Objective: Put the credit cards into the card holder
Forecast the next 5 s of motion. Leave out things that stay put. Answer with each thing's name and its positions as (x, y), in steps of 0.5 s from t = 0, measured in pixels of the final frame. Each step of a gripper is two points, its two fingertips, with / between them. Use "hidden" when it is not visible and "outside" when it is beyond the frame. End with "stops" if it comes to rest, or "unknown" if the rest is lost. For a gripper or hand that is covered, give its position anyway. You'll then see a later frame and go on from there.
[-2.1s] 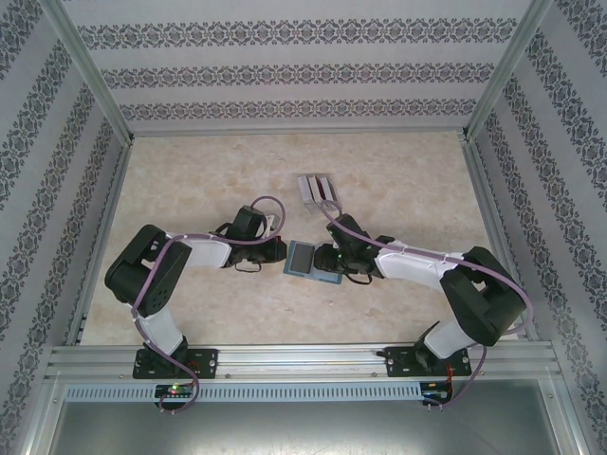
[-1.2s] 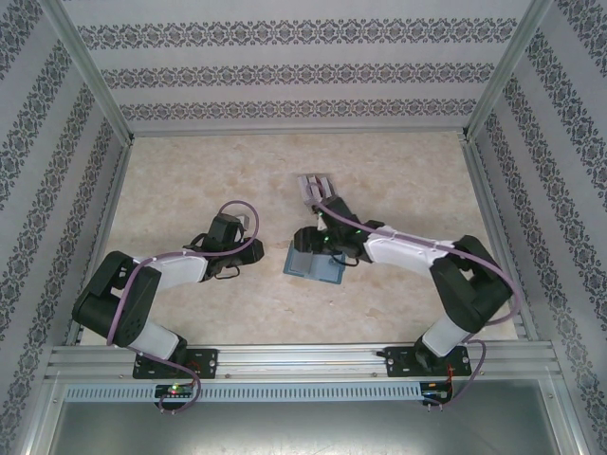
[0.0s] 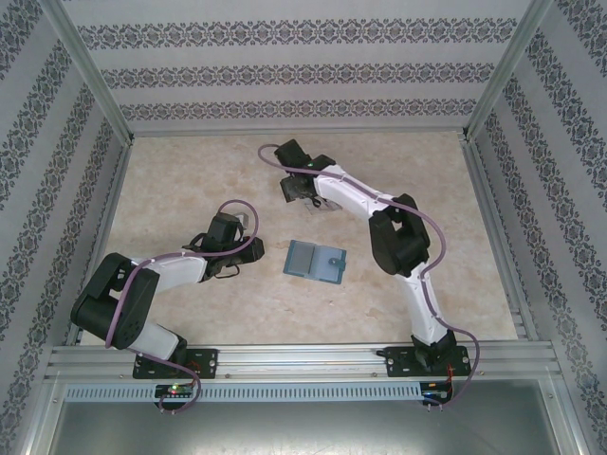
blue credit card: hidden hidden hidden hidden hidden hidden hidden (329, 257) (326, 263) (319, 259) (316, 260)
clear slotted card stand: (319, 192) (319, 192) (319, 192) hidden hidden hidden hidden (339, 190) stops
robot's left gripper: (253, 249)/(261, 247) (252, 249)/(261, 247) (251, 249)/(260, 248) (251, 249)/(261, 248) (252, 250)/(261, 249) (253, 252)/(262, 250) (257, 252)/(266, 251) (281, 254)/(292, 257) (279, 258)/(290, 259) (279, 258)/(288, 259) (278, 257)/(283, 257)
robot's right gripper: (295, 190)/(315, 184) (309, 189)/(327, 180) (314, 189)/(329, 181) (317, 188)/(330, 180) (321, 187)/(327, 183) (323, 186)/(324, 185) (325, 207)/(325, 207) (338, 261)/(338, 261) (331, 262)/(332, 262) (323, 258)/(323, 258) (321, 262)/(321, 263)

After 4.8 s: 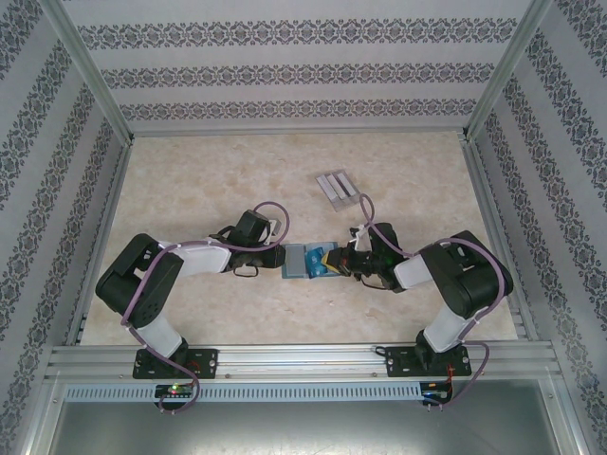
blue credit card: (319, 261) (313, 260) (309, 258) (307, 256) (304, 255) (299, 257) stops
robot's left gripper: (278, 257)/(283, 257) (279, 257)/(282, 257) (279, 256)/(281, 256) (277, 253)/(278, 253) (277, 253)/(278, 253) (278, 253)/(278, 253) (278, 253)/(278, 253) (278, 253)/(278, 253) (276, 252)/(278, 252) (266, 252)/(281, 253) (271, 263)/(286, 262)
robot's right gripper: (322, 261)/(323, 261) (318, 260)/(318, 260) (315, 257)/(316, 257) (309, 255)/(310, 255) (313, 253)/(313, 254) (304, 257)/(306, 258) (307, 257)/(307, 257) (298, 255)/(299, 255) (302, 256)/(310, 259) (328, 253)/(342, 254) (324, 253)/(342, 252)

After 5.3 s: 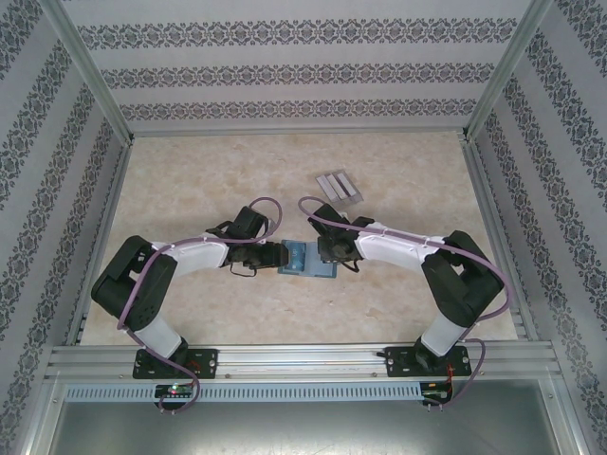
teal card holder: (308, 259) (305, 258) (301, 258) (299, 258) stops
robot's left gripper: (272, 263)/(287, 261) (278, 261)/(288, 259) (287, 257)/(297, 255) (294, 258)/(301, 257) (298, 259)/(299, 259) (297, 259)/(298, 259) (294, 262)/(298, 262) (284, 260)/(289, 259) stops
robot's right gripper: (330, 252)/(337, 251) (339, 258)/(340, 258) (319, 256)/(319, 256) (322, 253)/(325, 253) (325, 252)/(326, 252) (315, 252)/(316, 252) (306, 251)/(307, 251) (300, 249)/(301, 249) (298, 251)/(299, 251) stops

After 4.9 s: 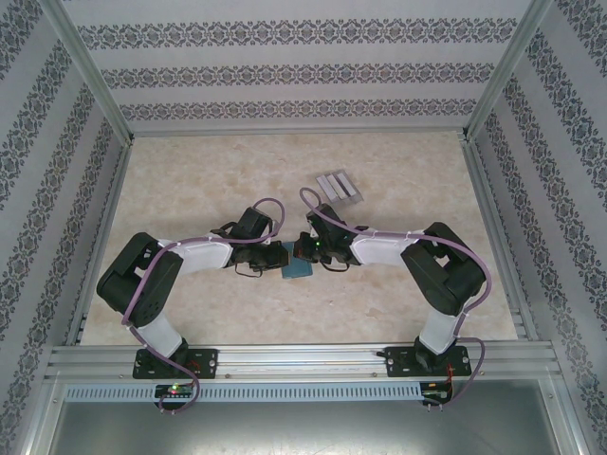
teal card holder: (296, 260) (296, 260) (295, 260) (291, 262) (288, 264) stops
robot's left gripper: (284, 263)/(288, 263) (284, 263)/(286, 262) (283, 263)/(286, 262) (283, 263)/(285, 262) (282, 263)/(286, 262) (256, 236)/(267, 231) (203, 203)/(237, 199) (189, 222)/(223, 222) (176, 227)/(209, 225) (181, 218)/(213, 218) (176, 217)/(209, 216)
robot's right gripper: (295, 253)/(296, 253) (295, 255)/(296, 255) (294, 257)/(295, 257) (295, 258)/(295, 258) (292, 258)/(293, 258) (285, 251)/(297, 245) (353, 211)/(391, 202) (391, 232)/(428, 229) (399, 221)/(434, 222) (398, 201)/(431, 203) (395, 205)/(427, 207)

